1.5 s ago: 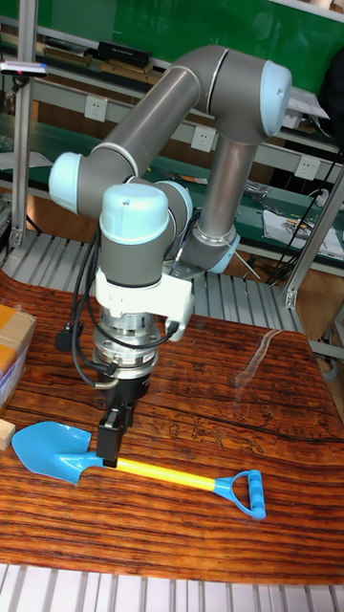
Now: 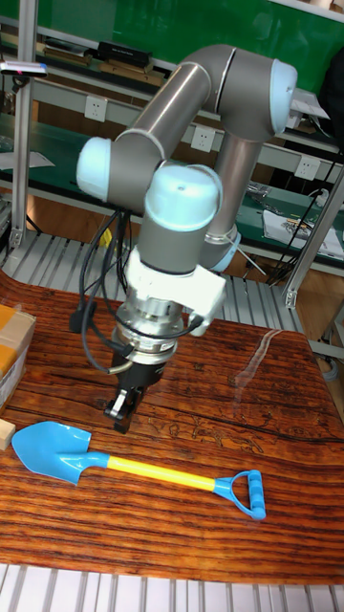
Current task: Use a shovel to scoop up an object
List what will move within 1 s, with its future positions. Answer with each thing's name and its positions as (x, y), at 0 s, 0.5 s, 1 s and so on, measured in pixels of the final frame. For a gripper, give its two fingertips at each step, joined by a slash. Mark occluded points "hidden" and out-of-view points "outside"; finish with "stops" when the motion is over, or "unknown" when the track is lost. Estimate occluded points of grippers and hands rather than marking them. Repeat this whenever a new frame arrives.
black two-finger gripper: (120, 431)/(131, 407) (131, 432)/(141, 407) (135, 432)/(145, 408)

